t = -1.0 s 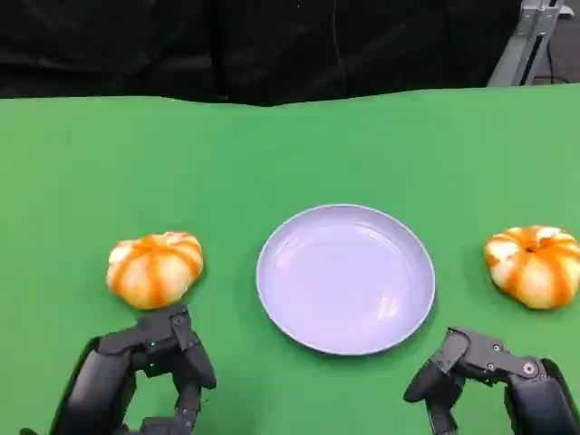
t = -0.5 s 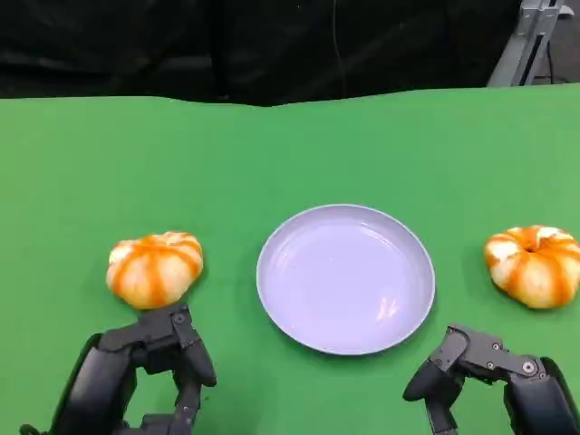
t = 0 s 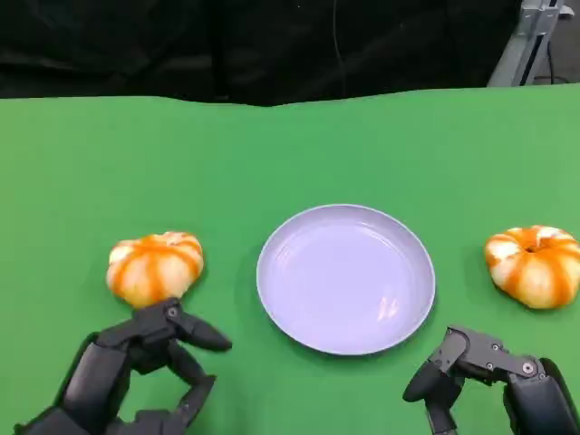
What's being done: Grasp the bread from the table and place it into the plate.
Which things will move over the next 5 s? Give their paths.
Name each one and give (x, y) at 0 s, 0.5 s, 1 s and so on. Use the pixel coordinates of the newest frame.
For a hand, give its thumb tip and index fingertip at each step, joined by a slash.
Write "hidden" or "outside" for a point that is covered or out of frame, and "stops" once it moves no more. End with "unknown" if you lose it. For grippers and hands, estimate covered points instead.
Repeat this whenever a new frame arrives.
orange-striped bread roll: (155, 269) (155, 269) (155, 269) (155, 269) (155, 269) (155, 269) (160, 260) (204, 223) (266, 198) (331, 217) (349, 259)
left robot hand: (213, 377)/(230, 345) (195, 375)/(209, 288) (149, 332)/(175, 223) (146, 316)/(165, 220) (150, 310)/(172, 230) (148, 304)/(169, 245) (154, 294)/(177, 239) (196, 260)/(216, 203) (252, 239)/(277, 179) (311, 253)/(344, 196) (326, 278)/(369, 222)
right robot hand: (433, 401)/(405, 396) (429, 400)/(401, 395) (427, 399)/(399, 395) (425, 402)/(398, 398) (425, 403)/(398, 401) (424, 404)/(396, 401) (422, 405)/(395, 402) (420, 406)/(393, 403) (418, 406)/(391, 403) stops

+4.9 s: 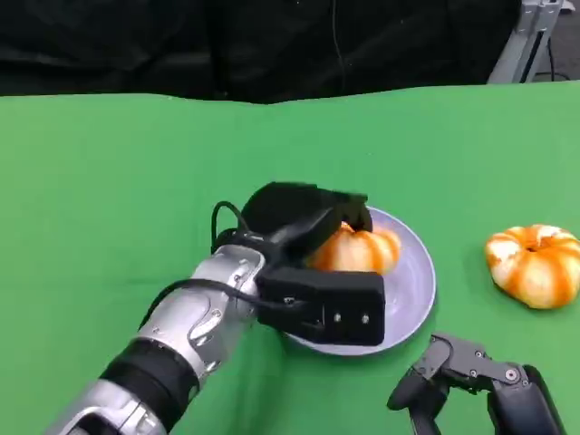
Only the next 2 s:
orange-striped bread roll: (352, 253) (337, 283) (331, 295) stops
left robot hand: (326, 279)/(370, 227) (325, 273)/(368, 202) (305, 273)/(329, 189) (250, 300)/(271, 247) (184, 364)/(220, 362)

